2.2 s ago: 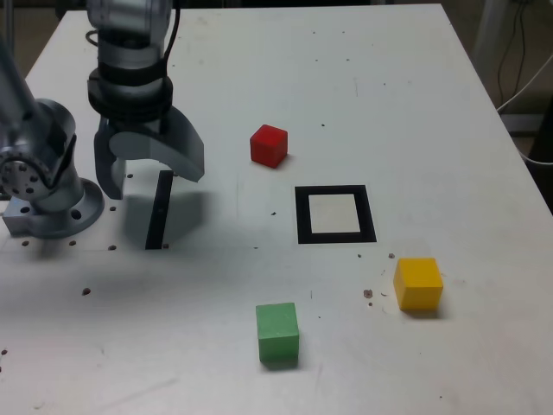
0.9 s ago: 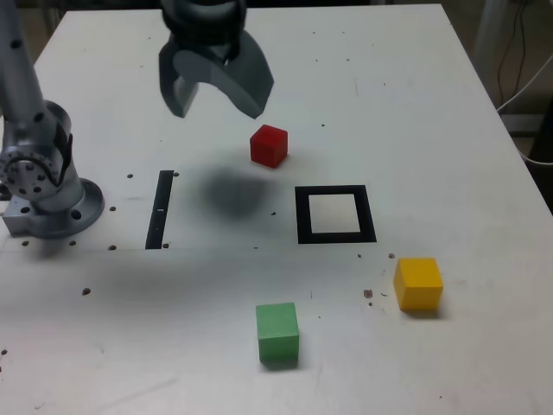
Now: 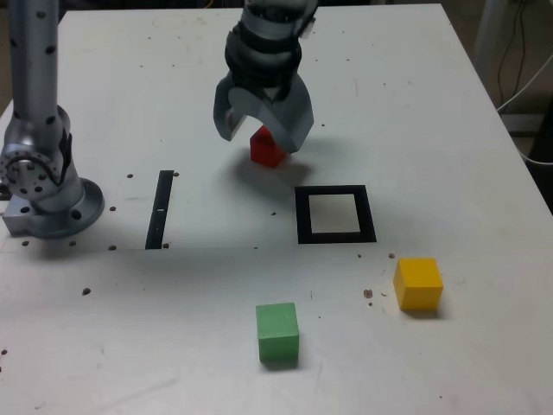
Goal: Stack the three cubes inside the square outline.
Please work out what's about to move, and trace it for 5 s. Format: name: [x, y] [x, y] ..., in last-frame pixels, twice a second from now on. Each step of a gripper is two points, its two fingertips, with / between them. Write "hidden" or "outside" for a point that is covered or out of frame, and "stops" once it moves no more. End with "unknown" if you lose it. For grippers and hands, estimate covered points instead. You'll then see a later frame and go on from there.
red cube: [269, 146] [267, 146] [265, 145] [266, 139] [278, 136] [297, 161] [316, 186] [325, 199] [331, 206] [334, 208] [334, 208]
gripper: [292, 160]/[240, 133] [285, 157]/[248, 138] [276, 157]/[250, 143] [272, 150]/[252, 140] [289, 136]/[266, 131] [336, 186]/[311, 184] [331, 195]/[307, 192] [339, 205]/[315, 202] [353, 211]/[314, 205] [389, 215]/[316, 204] [369, 200]/[291, 193]

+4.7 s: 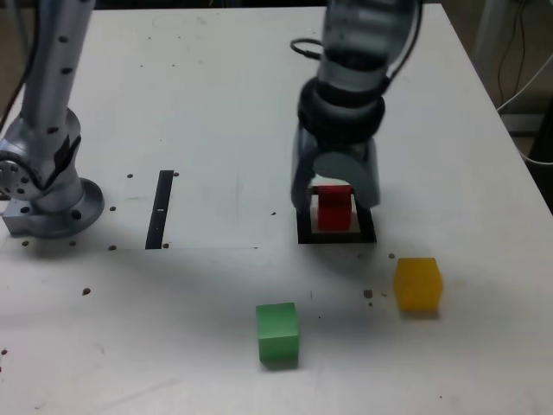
gripper: [385, 206]/[309, 196] [369, 202]/[289, 196] [357, 219]/[262, 215] [330, 265]/[234, 261] [413, 313]/[312, 300] [439, 295]/[350, 273] [469, 298]/[380, 282] [457, 297]/[388, 286] [454, 301]/[395, 292] [444, 292]/[398, 285] [423, 284]/[402, 281]

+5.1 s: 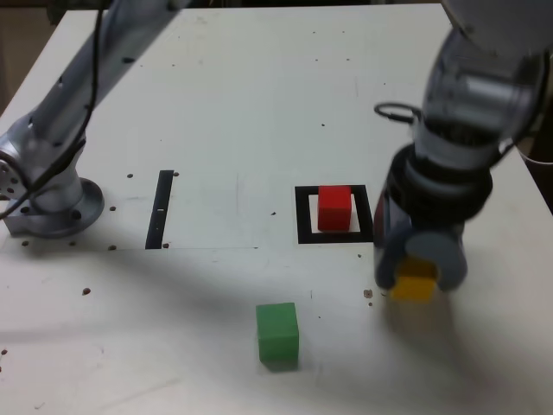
yellow cube: [414, 275] [351, 157] [321, 150] [326, 160] [331, 170] [333, 177] [335, 183] stops
gripper: [420, 276]/[399, 273] [353, 149]/[333, 146] [332, 157]/[313, 154] [334, 170]/[316, 169] [338, 176]/[320, 175] [344, 185]/[324, 184] [391, 186]/[321, 183] [395, 186]/[316, 183] [377, 168]/[293, 170] [329, 228]/[234, 230] [308, 272]/[215, 269]

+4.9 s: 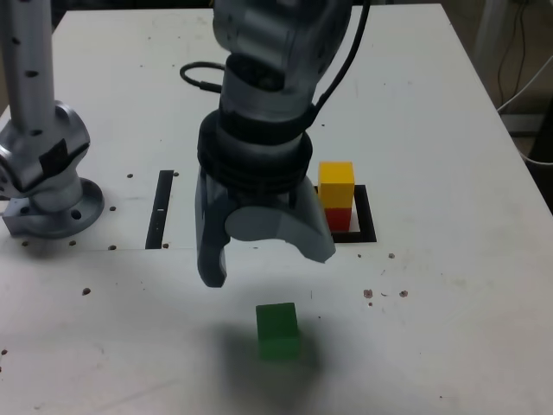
green cube: [277, 333] [277, 333] [277, 333] [277, 333] [278, 333] [280, 328] [280, 319] [257, 208] [302, 95] [320, 121] [331, 144]
gripper: [313, 269]/[219, 265] [301, 300]/[209, 299] [315, 323]/[221, 321] [308, 333]/[229, 331] [311, 342]/[247, 339] [305, 351]/[259, 349] [288, 335]/[265, 334] [269, 228]/[245, 227] [314, 113]/[293, 112] [327, 141]/[306, 139] [338, 163]/[316, 161]

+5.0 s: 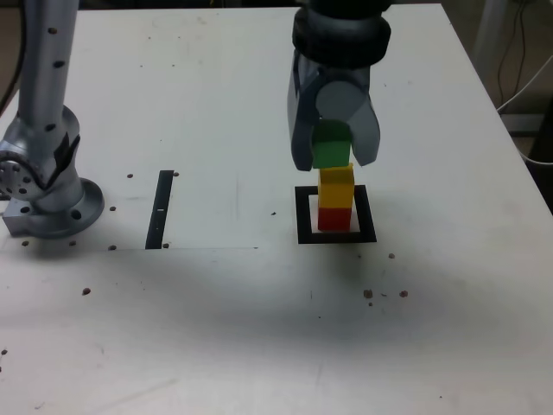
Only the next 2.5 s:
green cube: [331, 144] [335, 154] [338, 159] stops
gripper: [338, 163]/[316, 161] [350, 172]/[318, 170] [366, 179]/[322, 176] [375, 181]/[319, 177] [392, 162]/[311, 159] [332, 115]/[244, 116]

